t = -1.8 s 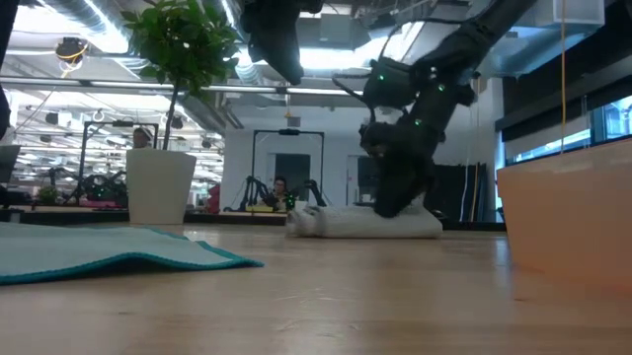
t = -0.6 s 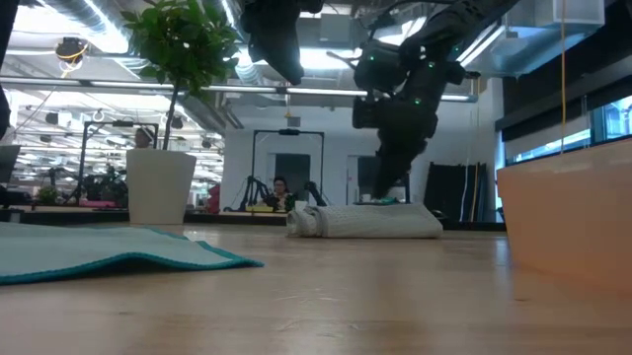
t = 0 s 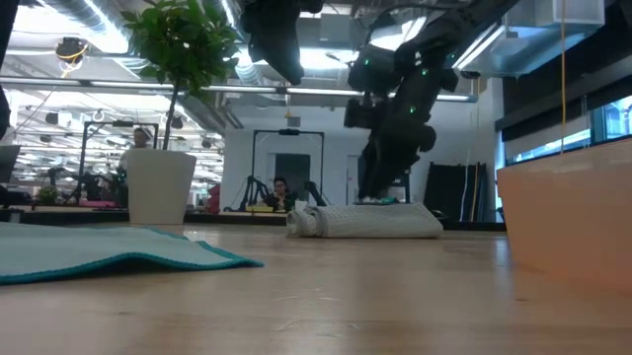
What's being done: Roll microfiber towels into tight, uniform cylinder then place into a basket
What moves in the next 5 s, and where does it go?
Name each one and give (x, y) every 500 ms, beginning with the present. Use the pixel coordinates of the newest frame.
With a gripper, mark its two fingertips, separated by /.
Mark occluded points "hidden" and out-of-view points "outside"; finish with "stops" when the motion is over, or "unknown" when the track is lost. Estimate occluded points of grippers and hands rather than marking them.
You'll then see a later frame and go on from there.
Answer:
white waffle towel: (364, 222) (361, 222) (356, 222) (355, 222) (355, 221) (362, 218) (387, 186) (454, 131) (543, 74) (594, 89) (620, 120)
robot's left gripper: (299, 81)/(301, 76) (300, 81)/(302, 75) (300, 81)/(302, 75) (300, 81)/(302, 75) (300, 81)/(302, 75) (300, 81)/(302, 75) (301, 81)/(303, 75) (303, 80)/(305, 74) (310, 76)/(312, 70) (321, 70)/(323, 64) (321, 67)/(323, 60)
robot's right gripper: (369, 196)/(360, 198) (366, 233)/(356, 231) (360, 237)/(350, 235) (363, 240)/(352, 237) (363, 240)/(353, 238) (360, 238)/(355, 237) (372, 197)/(370, 198) (435, 121)/(432, 126) (540, 73)/(530, 86) outside outside

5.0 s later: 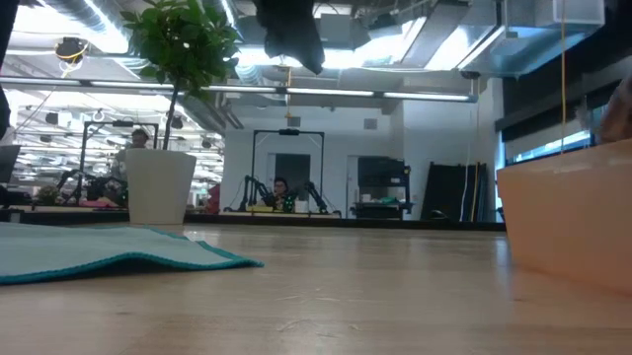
orange plastic basket: (575, 216) (575, 216) (575, 216) (579, 216) (586, 218) stops
robot's left gripper: (321, 67)/(323, 60) (326, 41)/(324, 32) (323, 33)/(321, 24) (323, 33)/(320, 24) (323, 34)/(320, 24) (318, 36)/(315, 27) outside outside outside outside outside
robot's right gripper: outside outside outside outside outside outside outside/(578, 35) outside/(376, 51) (320, 34)/(299, 75) (238, 136)/(217, 150) (221, 210)/(202, 206)

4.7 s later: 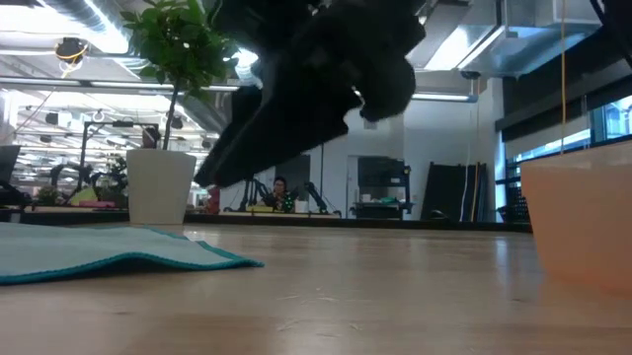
teal-edged microfiber towel: (91, 250) (91, 250) (93, 250) (104, 250) (122, 249) (163, 246) (246, 243) (311, 241) (306, 244) stops
robot's right gripper: (217, 174)/(199, 177) (228, 249)/(210, 236) (238, 266)/(229, 259) (282, 251)/(281, 251) (322, 233)/(322, 233) (317, 197)/(317, 197) (335, 185)/(335, 186) (373, 194)/(373, 193) (374, 187)/(375, 182) (372, 127)/(366, 133) (421, 185)/(399, 186)

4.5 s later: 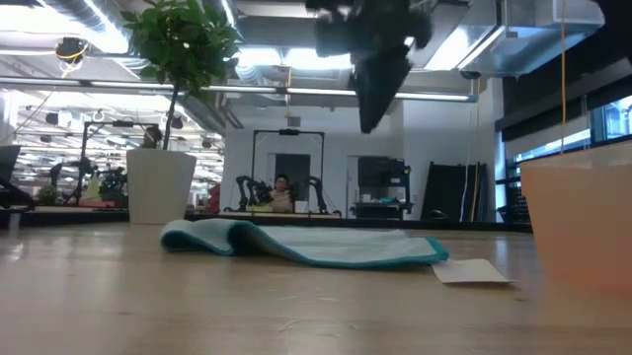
teal-edged microfiber towel: (306, 244) (306, 244) (306, 244) (306, 244) (305, 243) (294, 240) (307, 209) (294, 183) (289, 173) stops
robot's left gripper: outside outside outside outside outside outside (102, 112)/(101, 107) (124, 126)/(126, 121) (208, 116)/(213, 114) (226, 160)/(233, 161) (221, 164)/(227, 167)
robot's right gripper: (372, 127)/(366, 133) (421, 185)/(399, 186) (400, 166)/(369, 173) (390, 244)/(375, 246) (393, 264)/(384, 261) (356, 239)/(356, 239) (345, 167)/(345, 167) (297, 76)/(297, 76) stops

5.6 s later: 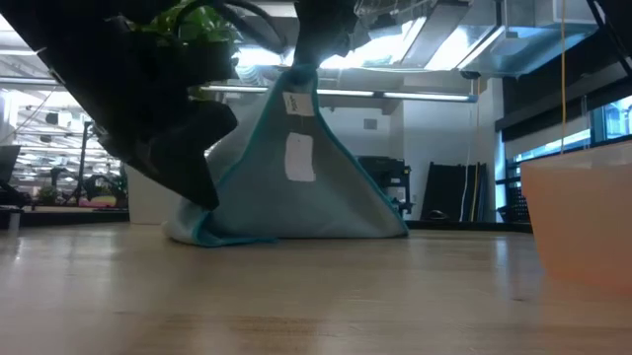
teal-edged microfiber towel: (284, 174) (285, 176) (281, 167) (275, 149) (298, 145) (373, 164) (386, 168) (384, 168) (377, 166) (370, 167) (367, 168)
robot's left gripper: (204, 203)/(212, 208) (191, 208)/(195, 211) (153, 160)/(153, 160) (165, 94)/(165, 94) (219, 54)/(219, 54) (243, 57)/(243, 57) (262, 59)/(264, 56) (275, 120)/(278, 118) (269, 103)/(271, 100) (314, 125)/(318, 123) (324, 163)/(328, 161)
robot's right gripper: (294, 79)/(294, 80) (294, 79)/(294, 80) (328, 63)/(328, 63) (351, 51)/(351, 51) (371, 55)/(371, 55) (388, 55)/(388, 55) (387, 55)/(387, 55) (390, 56)/(390, 56) (385, 56)/(385, 56) (355, 58)/(355, 58) (355, 56)/(356, 57)

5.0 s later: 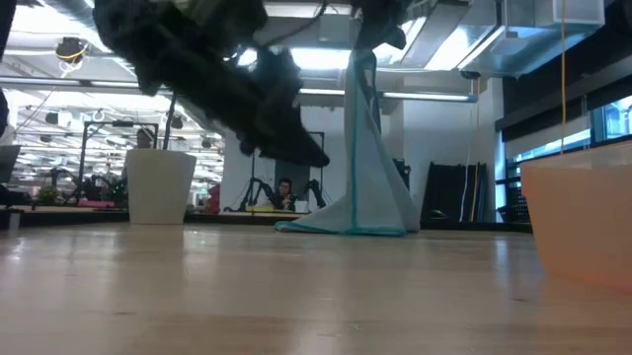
teal-edged microfiber towel: (367, 168) (367, 168) (367, 168) (368, 168) (368, 168) (368, 168) (357, 161) (317, 136) (314, 118) (334, 122) (323, 134)
robot's left gripper: (324, 163)/(328, 161) (339, 195)/(344, 194) (347, 206)/(352, 206) (350, 209)/(354, 209) (365, 216)/(369, 217) (364, 202)/(364, 202) (288, 119)/(288, 119) (240, 43)/(240, 43) (250, 21)/(250, 21) (268, 24)/(268, 24) (234, 37)/(234, 37)
robot's right gripper: (355, 56)/(356, 57) (354, 56)/(355, 56) (355, 56)/(355, 56) (355, 56)/(355, 56) (355, 56)/(355, 56) (359, 58)/(359, 58) (379, 68)/(379, 68) (400, 78)/(400, 78) (393, 37)/(393, 37) (392, 26)/(393, 26) (400, 40)/(400, 40)

